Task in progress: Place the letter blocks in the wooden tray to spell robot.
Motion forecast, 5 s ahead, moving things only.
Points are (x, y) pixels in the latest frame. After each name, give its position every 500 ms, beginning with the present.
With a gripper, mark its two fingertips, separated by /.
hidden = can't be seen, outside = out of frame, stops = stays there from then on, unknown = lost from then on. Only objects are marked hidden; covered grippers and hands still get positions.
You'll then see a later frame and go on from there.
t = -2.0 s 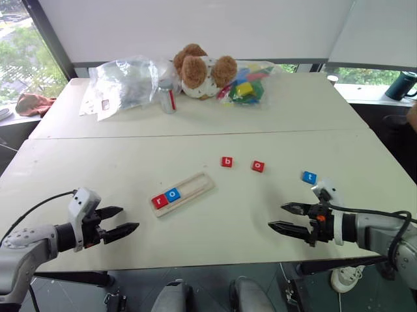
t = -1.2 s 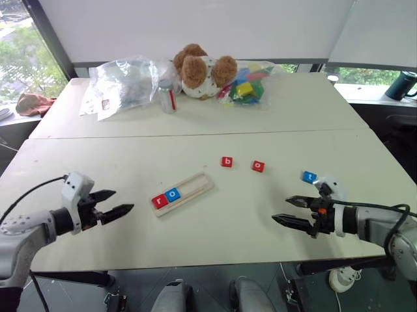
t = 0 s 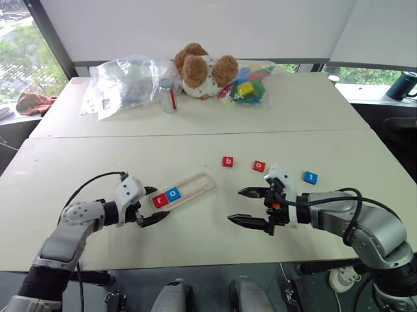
wooden tray: (182, 194) (182, 189) (216, 192) (220, 196) (216, 196) (217, 197) (214, 197) (215, 196) stops
red letter r block: (160, 201) (160, 196) (194, 190) (198, 192) (194, 193) (195, 194) (192, 193) (192, 193) (195, 192) stops
blue letter o block: (173, 194) (173, 190) (207, 190) (211, 193) (206, 193) (207, 194) (204, 193) (205, 193) stops
red letter b block: (227, 162) (227, 162) (229, 162) (229, 162) (225, 161) (226, 159) (223, 157) (233, 160) (278, 181) (285, 193) (286, 194)
left gripper: (158, 189)/(171, 212) (158, 189)/(169, 208) (194, 181)/(196, 205) (199, 183)/(199, 208) (154, 170)/(161, 195) (143, 154)/(156, 177) (146, 154)/(160, 177) (158, 158)/(171, 183) (191, 173)/(197, 202) (194, 174)/(199, 203) (189, 176)/(193, 204)
right gripper: (237, 192)/(227, 217) (238, 191)/(228, 216) (281, 169)/(263, 186) (278, 171)/(258, 187) (240, 154)/(218, 162) (235, 162)/(213, 168) (230, 158)/(215, 163) (239, 160)/(228, 164) (284, 180)/(272, 183) (291, 191)/(275, 195) (288, 187)/(279, 203)

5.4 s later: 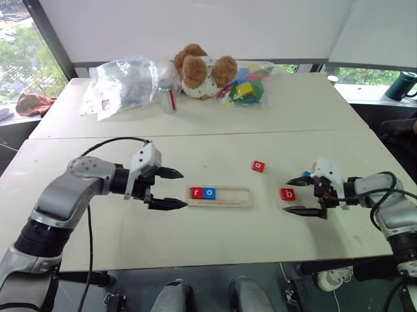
red letter b block: (287, 194) (269, 192) (247, 190) (224, 188) (223, 191) (222, 194) stops
red letter o block: (258, 166) hidden hidden hidden hidden (259, 165) (259, 165) (258, 165) (255, 164) (256, 164) (274, 172)
blue letter t block: (309, 177) hidden hidden hidden hidden hidden hidden (309, 177) (306, 175) (301, 174) hidden
left gripper: (184, 177)/(188, 205) (179, 177)/(183, 205) (171, 178)/(177, 205) (164, 179)/(171, 205) (165, 179)/(172, 205) (166, 179)/(174, 205) (169, 178)/(177, 204) (175, 173)/(183, 200) (177, 170)/(185, 196) (177, 174)/(185, 199) (180, 177)/(186, 202)
right gripper: (285, 183)/(282, 209) (269, 184)/(267, 206) (247, 182)/(246, 200) (225, 181)/(225, 194) (223, 183)/(223, 197) (222, 186)/(222, 200) (230, 173)/(226, 197) (271, 148)/(250, 160) (268, 164)/(249, 167) (262, 162)/(249, 165) (280, 170)/(265, 174)

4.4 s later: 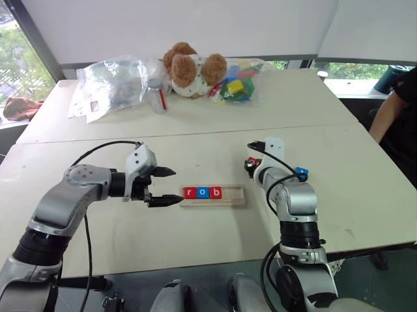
red letter o block: (253, 162) (271, 171) (277, 196) (281, 203) (281, 203) (280, 203) (245, 188) (237, 190) (232, 193) stops
left gripper: (177, 173)/(184, 198) (179, 176)/(186, 201) (185, 175)/(190, 201) (181, 180)/(184, 209) (179, 181)/(181, 210) (177, 180)/(181, 209) (175, 180)/(180, 208) (177, 181)/(182, 208) (178, 179)/(184, 206) stops
right gripper: (259, 161)/(246, 163) (277, 168)/(262, 172) (286, 191)/(266, 197) (279, 182)/(268, 202) (278, 186)/(273, 206) (280, 196)/(278, 210) (245, 181)/(246, 195) (235, 183)/(237, 197) (231, 185)/(233, 199) (227, 181)/(229, 205) (228, 177)/(230, 204)

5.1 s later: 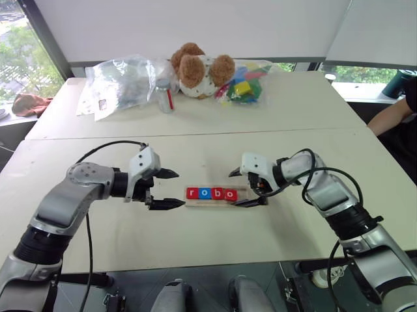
blue letter t block: hidden hidden (311, 178) (307, 176) (302, 180) (296, 188) (288, 195) (286, 197) (286, 197) (287, 198) (274, 197)
left gripper: (180, 175)/(186, 203) (179, 175)/(186, 203) (187, 173)/(192, 202) (198, 176)/(201, 207) (189, 175)/(192, 204) (172, 169)/(176, 196) (172, 173)/(176, 201) (192, 174)/(194, 204) (193, 176)/(195, 206) (189, 180)/(191, 209) (187, 180)/(190, 209)
right gripper: (228, 176)/(231, 204) (229, 173)/(232, 201) (288, 149)/(268, 162) (312, 167)/(287, 173) (308, 177)/(287, 183) (302, 187)/(287, 192) (295, 192)/(275, 195) (296, 180)/(284, 200) (293, 181)/(289, 202) (284, 189)/(283, 204) (268, 189)/(270, 204)

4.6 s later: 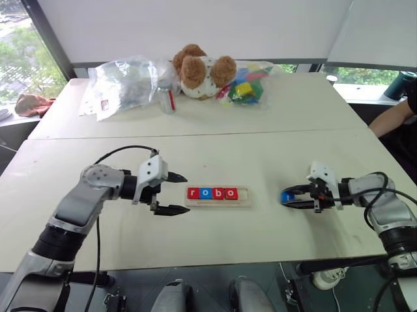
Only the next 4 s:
blue letter t block: (287, 198) (270, 197) (253, 196) (246, 197) (246, 194) (245, 194) (243, 193) stops
left gripper: (188, 181)/(190, 210) (187, 180)/(191, 209) (187, 180)/(191, 208) (187, 179)/(191, 207) (188, 178)/(193, 205) (189, 177)/(193, 205) (190, 177)/(194, 204) (188, 177)/(193, 204) (185, 175)/(191, 201)
right gripper: (282, 191)/(282, 204) (264, 188)/(266, 204) (246, 185)/(251, 203) (237, 177)/(242, 204) (237, 173)/(241, 200) (245, 170)/(249, 197) (252, 166)/(254, 193) (248, 166)/(251, 193) (254, 167)/(255, 195)

